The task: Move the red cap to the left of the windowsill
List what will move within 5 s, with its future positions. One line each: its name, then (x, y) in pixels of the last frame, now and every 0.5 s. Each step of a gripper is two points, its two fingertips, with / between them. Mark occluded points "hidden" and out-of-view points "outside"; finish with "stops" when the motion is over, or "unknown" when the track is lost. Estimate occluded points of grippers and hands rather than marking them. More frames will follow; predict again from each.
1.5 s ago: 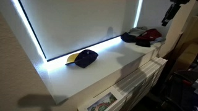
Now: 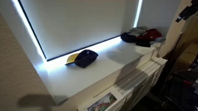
gripper: (183, 20)/(177, 22) (182, 11)/(174, 13) (177, 4)/(168, 5) (169, 11)/(162, 11) (163, 13)/(155, 12) (157, 20)/(149, 19) (159, 29)/(150, 28) (160, 29)/(151, 28) (162, 31)/(153, 30) (162, 32)/(154, 31) (161, 31)/(153, 29)

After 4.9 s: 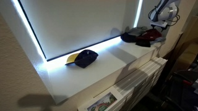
red baseball cap: (150, 35) (150, 35) (150, 35) (150, 35) (142, 29) (134, 22) (126, 17) (116, 20) (109, 27) (101, 35) (92, 34)
gripper: (161, 31)/(153, 29) (161, 32)/(152, 30) (159, 33)/(153, 31) (156, 33)/(155, 32) (154, 30)/(154, 30) (142, 16)/(142, 16) (126, 9)/(126, 9) (115, 10)/(115, 10) (105, 16)/(105, 16) (97, 25)/(97, 25) (81, 16)/(81, 16)

